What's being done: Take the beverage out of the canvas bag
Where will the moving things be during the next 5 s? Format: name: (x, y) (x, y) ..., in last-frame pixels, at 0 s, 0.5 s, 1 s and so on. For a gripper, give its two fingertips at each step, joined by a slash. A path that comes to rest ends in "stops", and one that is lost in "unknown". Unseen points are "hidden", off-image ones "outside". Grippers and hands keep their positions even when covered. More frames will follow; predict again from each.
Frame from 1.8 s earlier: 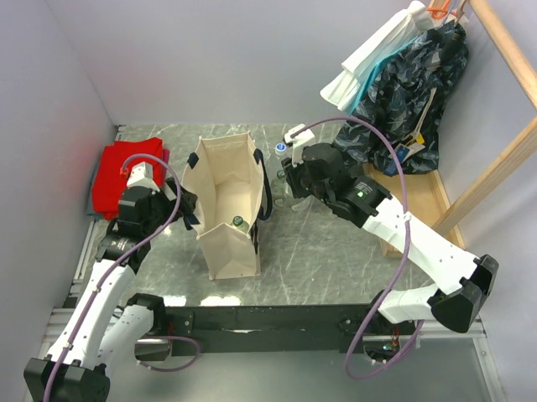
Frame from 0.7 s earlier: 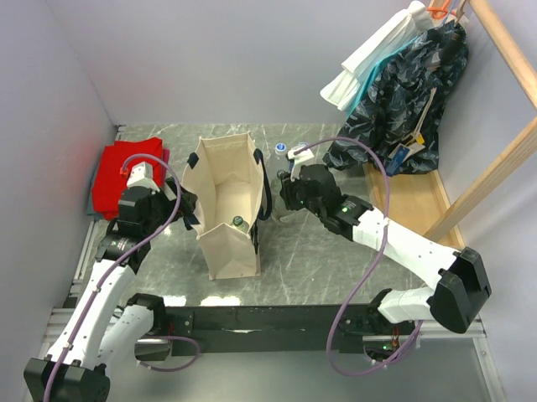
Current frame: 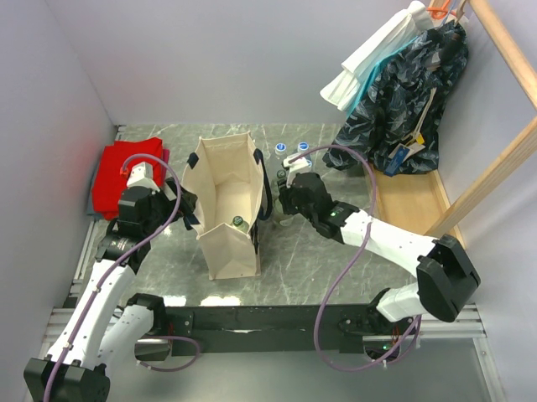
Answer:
robot's right gripper: (281, 196)/(289, 193) (277, 194)/(286, 191) (269, 182)/(285, 176) (264, 162)/(283, 153) (245, 167)/(263, 154) (224, 187)/(238, 171) (222, 206)/(233, 190) (222, 210)/(232, 195) (223, 215)/(234, 201) (222, 218)/(233, 203) (224, 221)/(235, 206)

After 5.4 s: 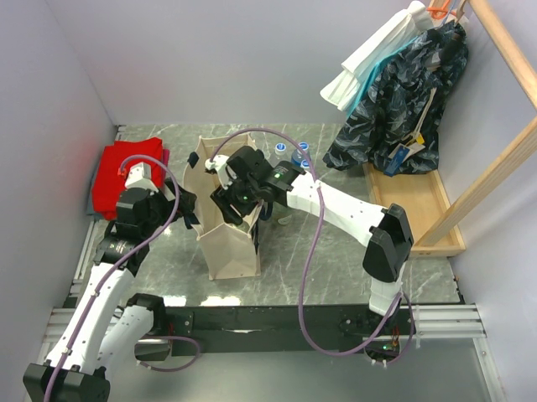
robot's right gripper: (226, 221)/(237, 207) (228, 223)/(239, 209) (228, 223)/(239, 209) (229, 223)/(240, 210) (231, 225)/(242, 212) (233, 221)/(239, 215) (233, 221)/(239, 215) (234, 221)/(239, 215) (234, 220)/(240, 214) (237, 218)/(243, 212) (238, 216)/(244, 209)

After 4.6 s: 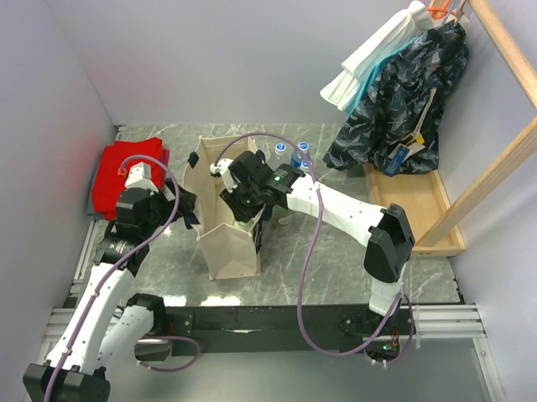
green-capped glass bottle: (243, 229) (243, 226) (243, 222) (242, 218) (241, 211) (240, 205) (239, 199) (237, 193) (237, 189) (237, 183) (244, 176)
robot's right gripper: (237, 218)/(243, 211) (238, 215)/(244, 208) (237, 210)/(243, 203) (235, 205)/(241, 198) (233, 200)/(239, 194) (231, 192)/(237, 185) (230, 187)/(236, 179) (227, 180)/(234, 173) (225, 176)/(232, 168) (225, 171)/(232, 163) (231, 162)/(238, 153)

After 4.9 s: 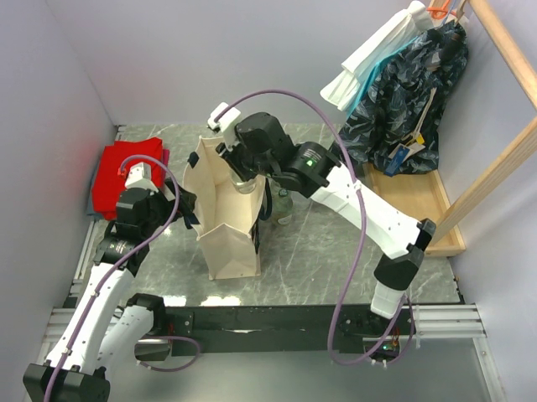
green-capped glass bottle: (243, 177) (249, 169) (256, 163) (269, 163) (284, 163) (299, 166) (309, 172) (315, 181) (318, 192) (314, 200) (310, 206)
robot's right gripper: (230, 163)/(237, 155) (233, 152)/(242, 144) (240, 145)/(248, 136) (252, 135)/(262, 127) (266, 138)/(276, 131) (288, 137)/(299, 132) (301, 146)/(312, 142) (312, 154)/(322, 151) (316, 169)/(326, 167) (312, 179)/(322, 177) (309, 186)/(318, 184)

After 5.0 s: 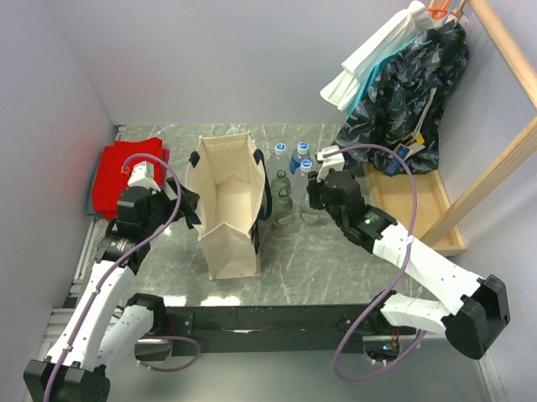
robot's right gripper: (309, 186)/(318, 184) (304, 190)/(312, 187) (300, 191)/(309, 188) (300, 191)/(309, 188) (298, 190)/(310, 187) (292, 174)/(312, 169) (251, 164)/(269, 151) (230, 178)/(244, 159) (224, 206)/(233, 187) (218, 214)/(227, 196) (213, 220)/(222, 203)

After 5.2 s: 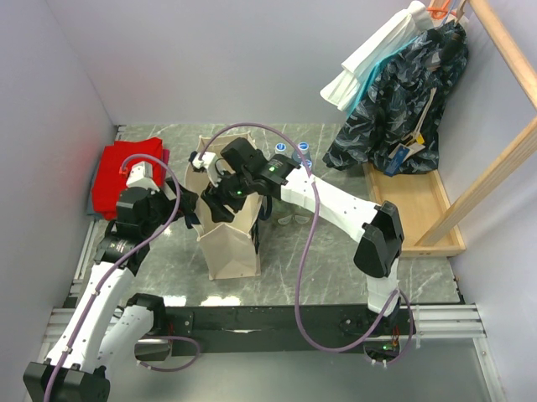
robot's right gripper: (213, 221)/(221, 204) (212, 223)/(219, 206) (211, 226)/(218, 209) (213, 228)/(219, 211) (214, 229)/(220, 212) (215, 231)/(222, 214) (217, 232)/(223, 215) (215, 231)/(222, 213) (214, 231)/(221, 214) (214, 231)/(221, 214) (212, 240)/(218, 223)

